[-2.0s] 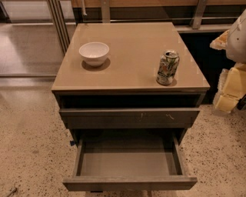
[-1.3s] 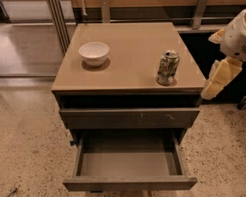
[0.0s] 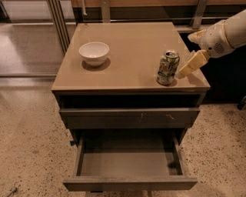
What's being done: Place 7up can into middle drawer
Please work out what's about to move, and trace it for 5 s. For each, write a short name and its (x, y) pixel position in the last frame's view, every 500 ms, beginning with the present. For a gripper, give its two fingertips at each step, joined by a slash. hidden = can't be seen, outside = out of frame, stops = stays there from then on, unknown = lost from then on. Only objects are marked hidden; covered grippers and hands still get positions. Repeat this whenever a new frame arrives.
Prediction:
7up can: (168, 68) (168, 68) (168, 68) (167, 68) (165, 69) (161, 71) (161, 76) (161, 82) (160, 97) (163, 121) (163, 134)
robot gripper with yellow fingers: (178, 76)/(188, 37) (170, 79)/(181, 41) (161, 82)/(173, 45) (158, 79)/(165, 53) (158, 75)/(163, 57) (156, 77)/(160, 55) (158, 83)/(158, 59) (158, 91)/(156, 65) (157, 107)/(155, 81) (159, 132)/(157, 107) (158, 144)/(157, 121)

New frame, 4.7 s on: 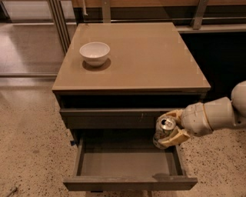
7up can: (164, 132) (163, 135) (159, 140) (154, 147) (150, 154) (150, 155) (150, 156) (149, 155) (148, 155) stops
robot gripper with yellow fingers: (159, 142)/(159, 119) (158, 145)/(157, 122) (154, 151)/(153, 129) (149, 157)/(149, 136) (144, 164)/(145, 144) (145, 165)/(145, 146) (146, 167)/(145, 147) (145, 165)/(144, 147) (144, 164)/(144, 147) stops

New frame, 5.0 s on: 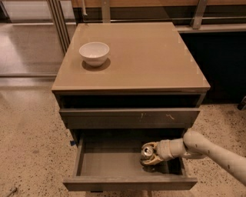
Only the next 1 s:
robot gripper with yellow fingers: (142, 163)/(143, 146) (144, 166)/(144, 142) (145, 169)/(145, 138)

